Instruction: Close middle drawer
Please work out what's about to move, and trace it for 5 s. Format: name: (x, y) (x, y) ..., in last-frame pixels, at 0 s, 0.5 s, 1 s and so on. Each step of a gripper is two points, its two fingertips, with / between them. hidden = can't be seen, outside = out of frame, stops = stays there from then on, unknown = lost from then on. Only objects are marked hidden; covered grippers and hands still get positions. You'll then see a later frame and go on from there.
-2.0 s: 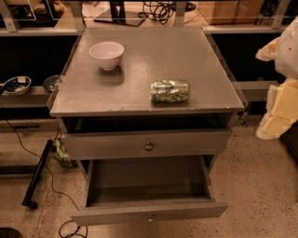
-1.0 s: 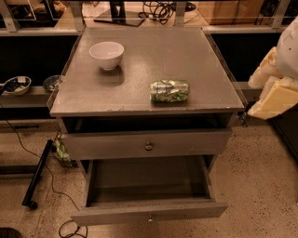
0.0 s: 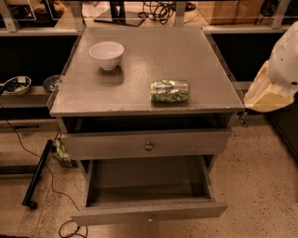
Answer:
robot gripper: (244, 99)/(245, 106) (239, 127)/(240, 133) (234, 159)/(234, 165) (232, 167)/(232, 173) (230, 181)/(230, 186) (229, 202)/(230, 208) (225, 223)/(226, 228) (223, 232)/(224, 235) (224, 234)/(224, 236) (220, 233)/(221, 236) (210, 236)/(211, 236)

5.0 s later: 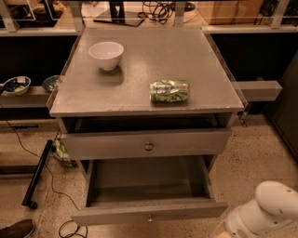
robot gripper: (210, 236)/(211, 236) (193, 235)/(194, 236) (185, 235)/(186, 236) (184, 227)/(185, 231) (183, 214)/(183, 218) (182, 212)/(183, 215) (187, 214)/(188, 217) (194, 219)/(195, 222) (186, 214)/(187, 217) (183, 210)/(184, 214) (182, 210)/(183, 213)

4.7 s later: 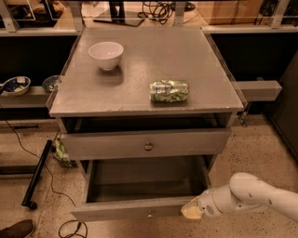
gray wooden drawer: (149, 184) (149, 184) (148, 183) (148, 181) (148, 178) (148, 177) (148, 177) (148, 176) (148, 175) stops
robot gripper: (181, 209)/(182, 212) (183, 211)/(183, 214) (180, 210)/(181, 213) (175, 207)/(176, 210) (169, 203)/(169, 206) (168, 202)/(169, 206) (168, 202)/(168, 205) (167, 202)/(167, 205) (166, 200)/(166, 204) (165, 199)/(165, 202) (164, 198)/(165, 201)

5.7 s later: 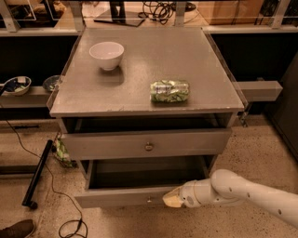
gray wooden drawer: (148, 172) (148, 169) (148, 168) (148, 168) (147, 166) (147, 161) (147, 159) (147, 159) (147, 159) (147, 157) (147, 154)
robot gripper: (163, 197)/(163, 200) (162, 192)/(162, 196) (161, 191)/(161, 195) (161, 191)/(161, 195) (160, 189)/(160, 192) (158, 184)/(159, 187) (157, 182)/(158, 185) (162, 187)/(162, 190) (162, 185)/(162, 188) (161, 183)/(162, 187) (160, 180)/(160, 183)

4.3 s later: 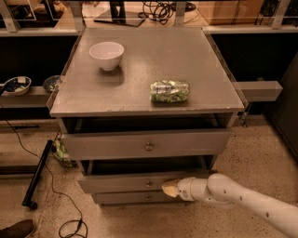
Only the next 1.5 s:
gray wooden drawer: (147, 159) (147, 155) (147, 153) (147, 152)
robot gripper: (162, 185)/(162, 188) (160, 181)/(161, 184) (158, 179)/(159, 182) (156, 178)/(157, 181)

